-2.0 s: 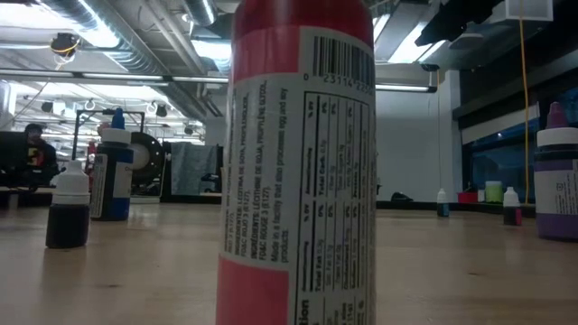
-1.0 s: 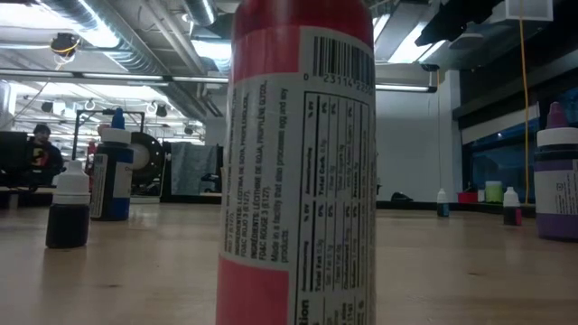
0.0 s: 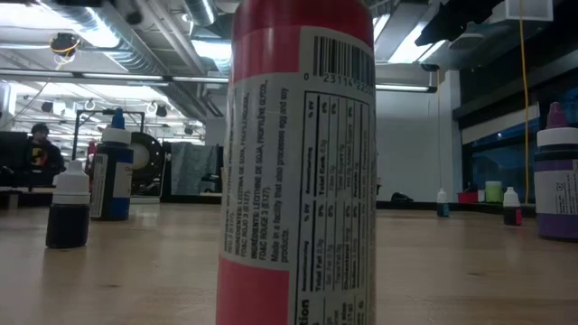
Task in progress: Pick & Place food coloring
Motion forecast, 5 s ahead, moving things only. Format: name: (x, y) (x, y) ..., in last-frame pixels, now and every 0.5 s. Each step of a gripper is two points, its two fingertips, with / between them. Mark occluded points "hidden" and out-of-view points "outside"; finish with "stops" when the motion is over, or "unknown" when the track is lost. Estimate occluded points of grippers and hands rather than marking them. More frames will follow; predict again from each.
left gripper: outside (183, 48)/(191, 43) (222, 107)/(226, 103) (247, 148)/(255, 145) (252, 168)/(259, 165) (253, 177)/(260, 174) (255, 182)/(260, 180) (255, 184)/(260, 181) (249, 147)/(255, 144) (240, 83)/(246, 80) outside

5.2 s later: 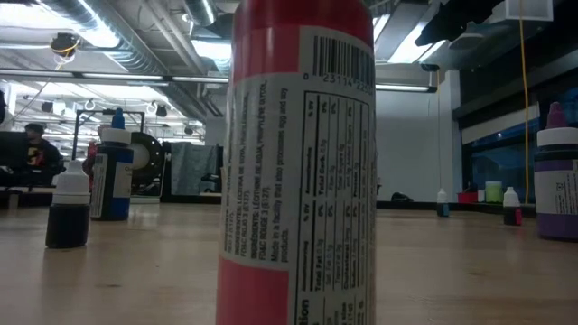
left gripper: outside outside outside (95, 128)/(104, 131) (66, 174)/(87, 175) outside outside outside outside (219, 67)/(225, 65) (236, 111)/(241, 109)

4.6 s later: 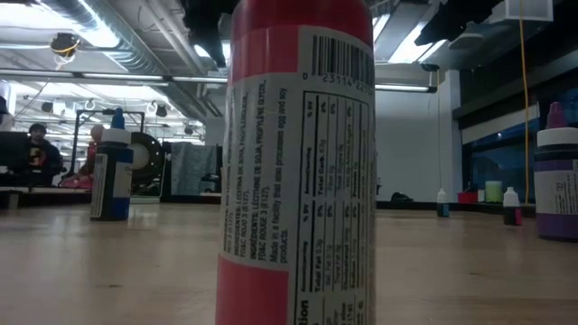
left gripper: (219, 67)/(225, 65) (240, 122)/(246, 120) (248, 151)/(254, 148) (248, 162)/(254, 159) (248, 174)/(254, 171) (248, 182)/(254, 179) (250, 175)/(257, 172) (254, 143)/(262, 140) (263, 99)/(270, 96) (278, 95)/(285, 92) (299, 109)/(306, 106)

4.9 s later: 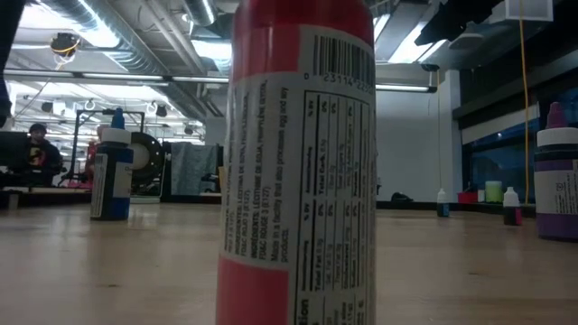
left gripper: (296, 104)/(303, 101) (311, 129)/(318, 126) (325, 154)/(333, 151) (338, 175)/(346, 172) (345, 184)/(353, 181) (346, 185)/(353, 182) (343, 186)/(348, 183) (337, 186)/(343, 183) (338, 184)/(344, 182) (339, 183)/(345, 180) (325, 146)/(331, 143)

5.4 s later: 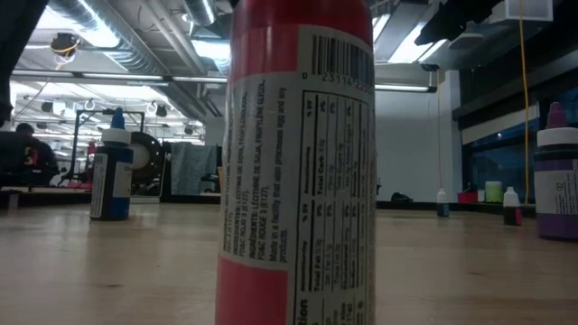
left gripper: (309, 113)/(314, 110) (282, 104)/(287, 101) (266, 140)/(272, 137) (256, 168)/(261, 165) (251, 181)/(256, 178) (249, 184)/(256, 181) (247, 185)/(256, 182) (248, 130)/(256, 128) (244, 77)/(252, 74) outside (144, 14)/(147, 12)

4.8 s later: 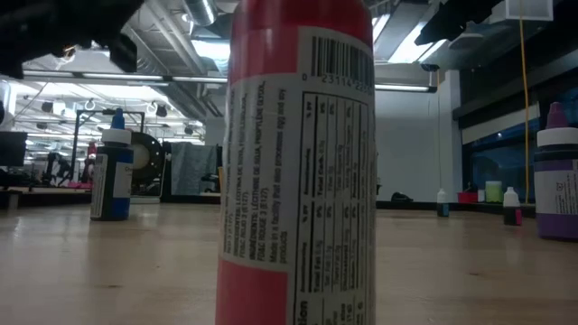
left gripper: (141, 2)/(144, 0) (150, 32)/(152, 30) (151, 36)/(153, 33) stops
right gripper: (415, 42)/(418, 46) (415, 42)/(418, 46) outside outside outside (386, 45)/(391, 50) (376, 101)/(383, 108) (362, 156)/(369, 159) (359, 180)/(366, 184) (359, 188)/(367, 192) (360, 191)/(367, 194)

